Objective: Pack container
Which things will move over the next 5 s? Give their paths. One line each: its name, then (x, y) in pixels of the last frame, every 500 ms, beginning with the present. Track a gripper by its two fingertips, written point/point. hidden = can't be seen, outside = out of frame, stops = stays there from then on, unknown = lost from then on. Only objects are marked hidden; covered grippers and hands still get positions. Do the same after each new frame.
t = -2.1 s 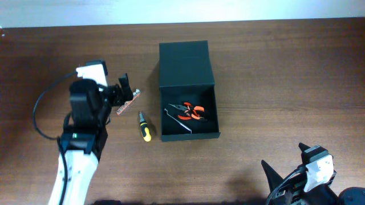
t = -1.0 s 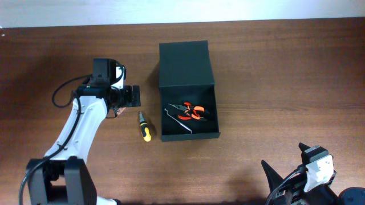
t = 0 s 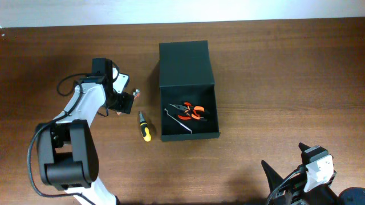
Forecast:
orange socket holder rail: (128, 102) (128, 102) (126, 100) (125, 97) (129, 89) (149, 81) (175, 80) (195, 85) hidden hidden hidden
robot's left gripper: (109, 102)/(130, 108) (116, 106)/(127, 109) (120, 106)/(126, 108) (122, 105)/(125, 106) (124, 98)/(127, 98) (144, 78)/(147, 78) (173, 76)/(176, 77) (195, 87)/(198, 86) (190, 103)/(193, 102) (190, 111)/(192, 108) (188, 113)/(194, 106)

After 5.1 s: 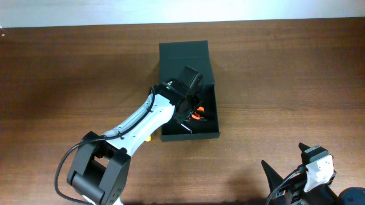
yellow and black screwdriver: (145, 127) (145, 127) (145, 127) (145, 127) (145, 127) (145, 127) (145, 127) (144, 123) (142, 114) (143, 104) (175, 97)
robot's left gripper: (188, 113)/(194, 106) (172, 105)/(182, 93) (126, 118)/(144, 102) (126, 123)/(146, 109) (133, 129)/(154, 114) (134, 132)/(154, 119) (142, 130)/(151, 124) (145, 127)/(149, 124) (141, 119)/(146, 116) (140, 101)/(145, 97) (176, 92)/(181, 90)

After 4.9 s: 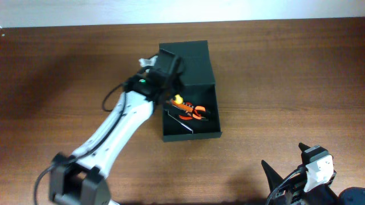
yellow and black screwdriver: (171, 94) (190, 108) (190, 114) (187, 116) stops
robot's left gripper: (170, 89)/(175, 86) (188, 106)/(193, 102) (187, 114)/(191, 110) (183, 120)/(194, 106) (178, 112)/(196, 90) (149, 85)/(178, 72) (126, 83)/(161, 77) (126, 85)/(161, 80) (126, 85)/(161, 79) (115, 77)/(147, 67) (132, 69)/(140, 65)
robot's right gripper: (263, 160)/(296, 144) (263, 160)/(296, 144) (263, 160)/(296, 144) (263, 160)/(296, 144) (263, 160)/(296, 144) (263, 160)/(296, 144) (263, 160)/(296, 144) (263, 160)/(296, 144) (261, 156)/(295, 141) (234, 119)/(263, 111) (234, 69)/(248, 66)

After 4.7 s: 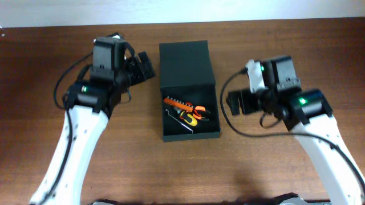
dark green box with hinged lid: (189, 91) (189, 91) (189, 91) (189, 91) (190, 91) (191, 91) (191, 91) (191, 84) (190, 79) (190, 73) (189, 84)
robot's left gripper: (121, 73)/(149, 62) (136, 67)/(136, 67) (145, 77)/(145, 77) (154, 81)/(154, 81) (160, 81)/(160, 81) (167, 78)/(167, 78) (167, 77)/(167, 77) (167, 69)/(167, 69) (168, 61)/(168, 61) (170, 59)/(170, 59) (169, 63)/(169, 63)
robot's right gripper: (228, 100)/(255, 93) (250, 62)/(250, 62) (239, 72)/(239, 72) (231, 74)/(231, 74) (225, 78)/(225, 78) (219, 77)/(219, 77) (218, 75)/(218, 75) (214, 66)/(214, 66) (212, 65)/(212, 65) (210, 56)/(210, 56) (211, 56)/(211, 56)

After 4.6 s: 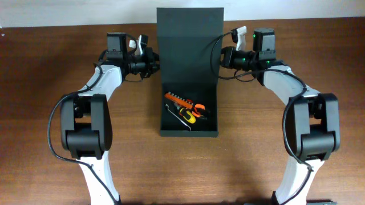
dark green box with hinged lid: (189, 72) (189, 87) (189, 101) (189, 109) stops
robot's left gripper: (169, 61)/(169, 61) (170, 63)/(170, 63) (165, 75)/(165, 75) (161, 75)/(161, 75) (152, 80)/(152, 80) (137, 82)/(159, 72) (131, 90)/(155, 80) (106, 106)/(137, 101) (87, 151)/(123, 152) (91, 169)/(127, 171) (91, 169)/(126, 171)
robot's right gripper: (210, 55)/(210, 55) (211, 58)/(211, 58) (214, 70)/(214, 70) (216, 80)/(216, 80) (218, 91)/(218, 91) (214, 93)/(236, 90) (219, 103)/(243, 97) (250, 135)/(280, 118) (272, 189)/(306, 165) (277, 202)/(312, 177) (277, 202)/(312, 177)

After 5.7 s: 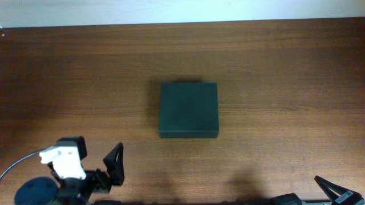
robot's left gripper: (85, 145)/(121, 144) (98, 144)/(128, 141) (104, 151)/(132, 148) (105, 150)/(134, 152) (103, 151)/(132, 153) (99, 152)/(128, 152) stops
robot's right gripper: (277, 202)/(312, 177) (277, 202)/(312, 177) (277, 202)/(312, 177) (277, 202)/(312, 177) (277, 202)/(312, 177) (277, 202)/(312, 177) (277, 202)/(312, 177) (278, 190)/(315, 167) (256, 156)/(287, 143) (255, 151)/(285, 144) (251, 155)/(279, 149)

